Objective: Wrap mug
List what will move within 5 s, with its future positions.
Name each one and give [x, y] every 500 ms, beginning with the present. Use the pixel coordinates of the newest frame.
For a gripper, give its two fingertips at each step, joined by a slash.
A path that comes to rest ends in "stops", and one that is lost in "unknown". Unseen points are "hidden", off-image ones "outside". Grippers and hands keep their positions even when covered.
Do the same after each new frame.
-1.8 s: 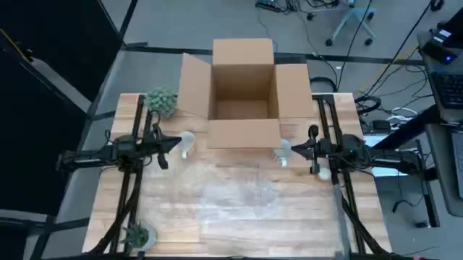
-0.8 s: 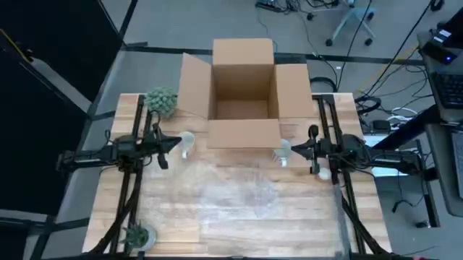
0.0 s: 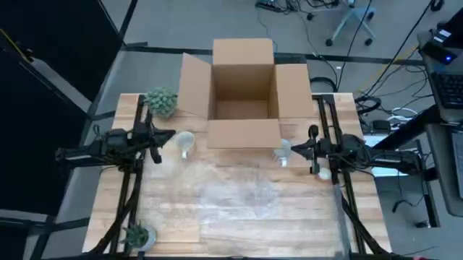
white mug: [186, 143] [186, 143] [186, 143] [186, 143] [186, 144] [185, 145] [185, 150] [187, 169] [198, 181] [202, 186] [202, 186]
left gripper: [176, 132]/[176, 131] [172, 136]/[173, 131] [169, 139]/[170, 132] [165, 142]/[167, 133] [170, 142]/[172, 135] [175, 142]/[177, 138] [179, 146]/[181, 143] [182, 164]/[184, 161] [195, 178]/[196, 175] [198, 183]/[200, 180] [199, 183]/[200, 180]

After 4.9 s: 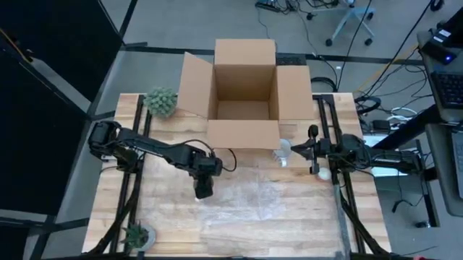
clear bubble wrap sheet: [239, 196] [239, 196] [239, 196] [239, 196] [239, 196] [239, 196] [239, 196] [239, 196] [239, 196] [236, 196] [227, 195]
right gripper: [291, 147]/[291, 149] [295, 136]/[295, 138] [297, 149]/[297, 150] [279, 182]/[280, 185] [277, 177]/[281, 184] [273, 175]/[276, 187] [266, 181]/[265, 189] [261, 187]/[260, 192] [261, 191]/[260, 195] [255, 190]/[255, 192] [239, 182]/[239, 183]

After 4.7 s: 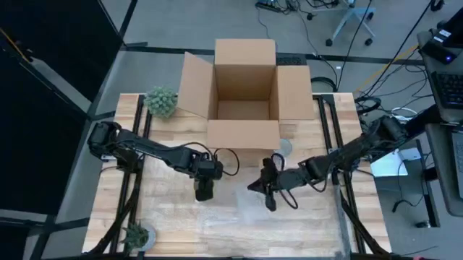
clear bubble wrap sheet: [233, 196] [224, 194] [212, 194] [208, 195] [208, 196] [208, 196] [207, 196] [207, 196] [206, 195] [205, 191] [205, 185]
left gripper: [199, 183]/[200, 181] [197, 183]/[200, 173] [192, 188]/[195, 178] [194, 192]/[195, 183] [199, 193]/[199, 184] [201, 193]/[202, 183] [201, 192]/[201, 182] [200, 190]/[200, 179] [199, 188]/[199, 177] [195, 183]/[192, 172] [192, 179]/[188, 170]
right gripper: [247, 186]/[247, 188] [234, 178]/[234, 180] [207, 177]/[207, 178] [198, 180]/[198, 181] [199, 182]/[200, 185] [208, 182]/[211, 190] [209, 183]/[213, 193] [202, 184]/[207, 194] [197, 185]/[202, 193] [197, 183]/[200, 187] [200, 178]/[202, 182]

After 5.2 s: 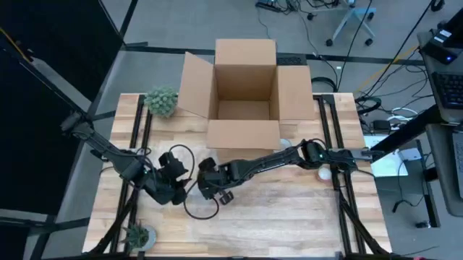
white mug: [204, 178] hidden hidden hidden hidden hidden hidden [253, 191] stops
clear bubble wrap sheet: [206, 182] [222, 181] [241, 188] [246, 192] [246, 193] [246, 193] [247, 193] [245, 196] [243, 198] stops
left gripper: [192, 179]/[188, 170] [191, 179]/[188, 170] [196, 184]/[194, 175] [206, 188]/[203, 179] [224, 194]/[223, 185] [236, 193]/[235, 183] [243, 195]/[242, 184] stops
right gripper: [202, 176]/[204, 180] [220, 177]/[222, 180] [240, 185]/[242, 189] [244, 190]/[247, 194] [244, 190]/[246, 194] [244, 190]/[246, 194] [244, 188]/[248, 195] [248, 183]/[253, 194] [269, 184]/[273, 197] [260, 184]/[262, 197] [250, 185]/[251, 198]

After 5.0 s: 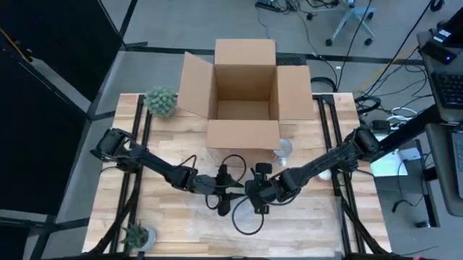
left gripper: [245, 194]/[245, 186] [250, 190]/[250, 181] [253, 190]/[252, 181] stops
right gripper: [250, 185]/[251, 198] [249, 186]/[250, 199] [250, 183]/[252, 196] [257, 191]/[262, 204] [248, 187]/[252, 201] [248, 182]/[253, 196] [260, 168]/[263, 183] [252, 169]/[255, 184] [253, 178]/[256, 193] [257, 187]/[260, 202] [254, 187]/[257, 202]

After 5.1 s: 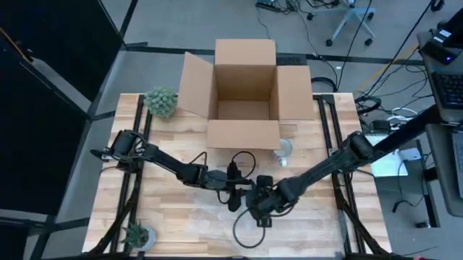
right gripper: [251, 184]/[254, 199] [254, 179]/[257, 194] [262, 171]/[263, 186] [247, 178]/[250, 194] [255, 172]/[258, 186] [254, 199]/[258, 212] [245, 188]/[250, 202] [245, 188]/[250, 203] [259, 182]/[263, 196] [263, 189]/[266, 202] [263, 188]/[266, 201]

